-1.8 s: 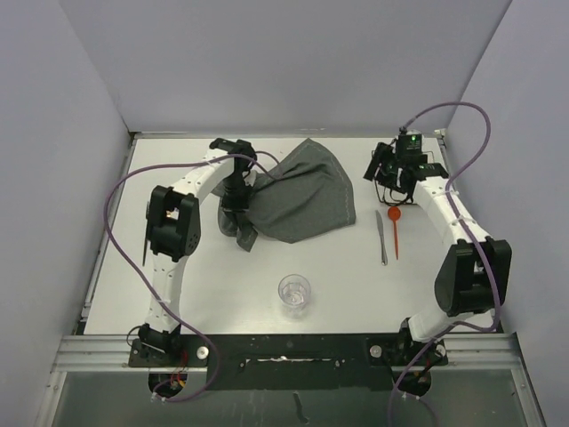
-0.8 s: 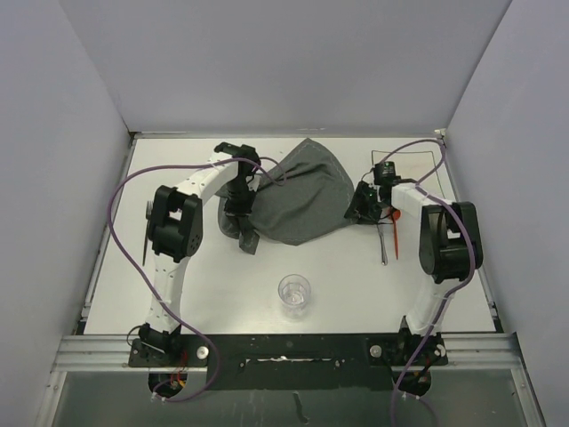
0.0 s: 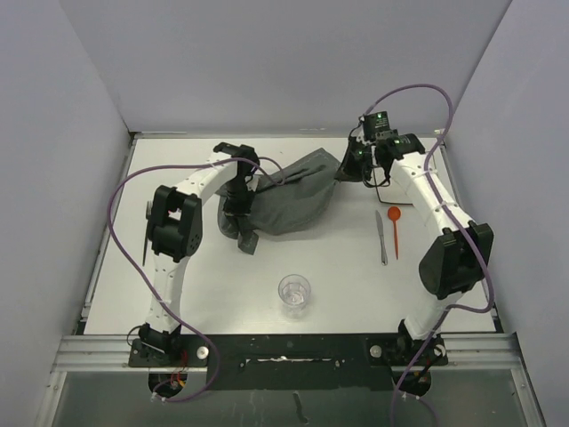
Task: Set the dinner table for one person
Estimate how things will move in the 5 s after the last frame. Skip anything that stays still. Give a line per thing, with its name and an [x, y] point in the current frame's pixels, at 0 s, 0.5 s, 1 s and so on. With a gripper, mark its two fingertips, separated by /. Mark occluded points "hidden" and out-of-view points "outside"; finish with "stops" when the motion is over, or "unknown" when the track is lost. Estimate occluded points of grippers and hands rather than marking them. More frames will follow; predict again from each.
dark grey cloth placemat: [280, 200] [279, 201] [279, 200] [278, 198] [277, 195] [277, 193] [279, 191] [280, 189] [281, 189] [279, 188] [276, 188]
robot's left gripper: [240, 233]/[242, 233] [237, 233]/[239, 234] [237, 234]/[240, 235] [237, 234]/[240, 235] [236, 219]/[240, 220] [228, 207]/[232, 207] [219, 196]/[224, 196] [257, 204]/[267, 207] [271, 202]/[284, 205] [281, 207]/[282, 207] [264, 182]/[265, 182]
robot's right gripper: [336, 178]/[338, 179] [326, 199]/[337, 202] [332, 208]/[334, 208] [325, 189]/[327, 190] [313, 173]/[314, 174] [317, 189]/[318, 190] [319, 167]/[321, 169] [315, 167]/[322, 174] [317, 166]/[325, 173] [317, 165]/[326, 173] [325, 171]/[336, 179]

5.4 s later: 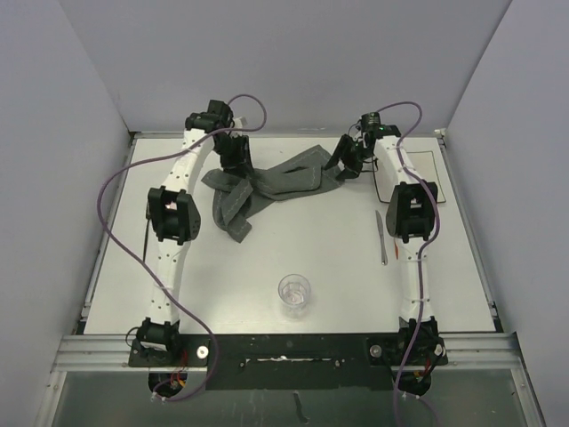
robot's left gripper: [246, 176]/[254, 175] [266, 193]/[278, 196] [253, 188]/[265, 190] [245, 186]/[258, 187] [246, 188]/[259, 189] [245, 190]/[259, 192] [245, 191]/[259, 192] stops
robot's right gripper: [325, 170]/[335, 178] [310, 169]/[321, 177] [310, 180]/[313, 182] [312, 183]/[323, 186] [309, 191]/[323, 191] [309, 190]/[322, 190] [308, 183]/[321, 183] [308, 176]/[322, 177] [313, 181]/[326, 182] [305, 181]/[318, 183] [302, 182]/[314, 184]

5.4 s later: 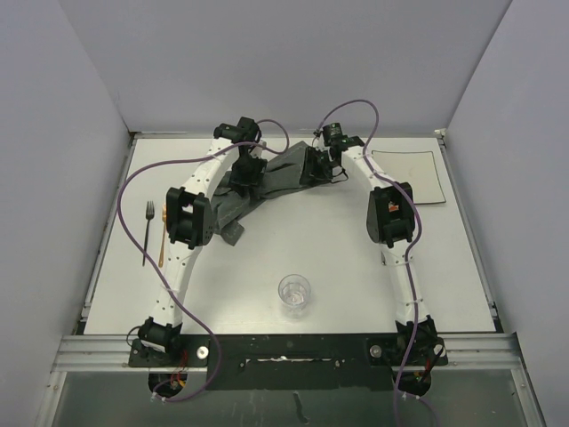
robot's left gripper: [244, 196]/[258, 197] [244, 196]/[258, 197] [244, 197]/[258, 198] [240, 176]/[257, 178] [258, 172]/[275, 174] [277, 186]/[292, 185] [284, 180]/[298, 179] [285, 180]/[297, 178] [291, 179]/[294, 178] stops
robot's right gripper: [300, 183]/[309, 185] [301, 184]/[303, 184] [299, 165]/[301, 165] [295, 149]/[297, 150] [289, 165]/[291, 166] [293, 156]/[295, 157] [292, 161]/[294, 162] [294, 163]/[296, 164] [294, 158]/[296, 159] [297, 155]/[302, 160] [320, 156]/[324, 163]

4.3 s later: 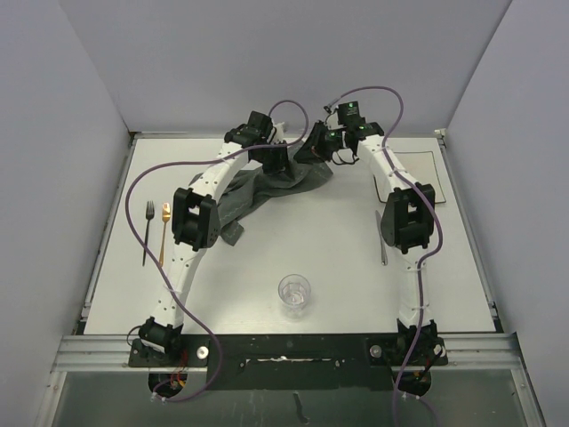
robot's left gripper: [293, 179]/[294, 179] [295, 177]/[295, 177] [297, 177]/[298, 176] [297, 173]/[298, 173] [297, 172]/[298, 171] [298, 169]/[299, 168] [299, 169]/[299, 169] [299, 169]/[299, 169] [298, 170]/[299, 170] [273, 174]/[284, 171] [237, 198]/[252, 201]
robot's right gripper: [295, 157]/[298, 159] [317, 166]/[322, 174] [312, 162]/[315, 168] [310, 172]/[312, 178] [314, 166]/[315, 172] [312, 157]/[313, 164] [309, 156]/[309, 162] [308, 155]/[308, 157] [308, 158]/[308, 160] [311, 158]/[311, 159] [315, 130]/[316, 132]

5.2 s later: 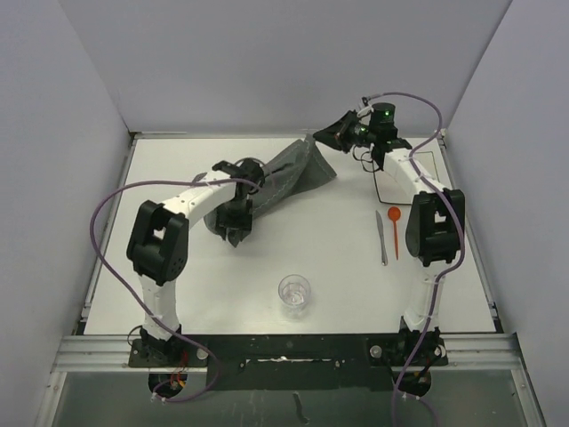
dark grey cloth placemat: [267, 187] [267, 186] [268, 185] [270, 184] [273, 182] [274, 170] [285, 159] [301, 158] [271, 190] [221, 212] [222, 216]
robot's left gripper: [226, 238]/[240, 239] [228, 240]/[241, 237] [230, 242]/[243, 240] [234, 241]/[242, 240] [236, 246]/[237, 245] [229, 192]/[231, 192] [203, 148]/[205, 148] [196, 140]/[197, 140] [185, 126]/[187, 126] [195, 126]/[197, 125] [203, 144]/[204, 144]
robot's right gripper: [315, 136]/[316, 137] [323, 139]/[324, 140] [327, 140]/[328, 141] [329, 138]/[330, 139] [335, 134]/[335, 135] [362, 117]/[362, 118] [383, 76]/[383, 78] [406, 74]/[406, 75] [413, 78]/[413, 80] [361, 93]/[362, 95] [295, 163]/[298, 167]

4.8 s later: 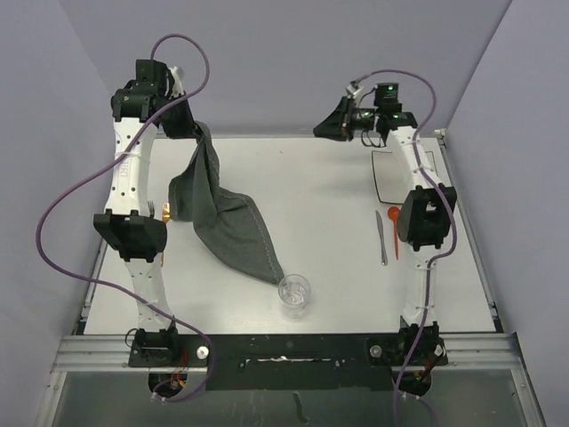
dark grey cloth placemat: [221, 214] [223, 217] [223, 218] [224, 218] [224, 219] [226, 218] [232, 215] [279, 163] [290, 139] [290, 180] [294, 196]
robot's left gripper: [198, 135]/[200, 135] [206, 145]/[207, 145] [206, 149]/[208, 149] [208, 152]/[209, 152] [209, 152]/[210, 152] [209, 152]/[210, 152] [209, 152]/[210, 152] [204, 147]/[206, 147] [195, 120]/[197, 120] [215, 193]/[216, 192] [216, 202]/[217, 201]
robot's right gripper: [314, 131]/[315, 134] [286, 178]/[291, 182] [256, 211]/[263, 215] [260, 201]/[268, 201] [246, 202]/[255, 200] [242, 202]/[247, 200] [259, 189]/[260, 189] [307, 102]/[309, 102] [362, 102]/[363, 103] [338, 187]/[339, 188] [317, 207]/[330, 213]

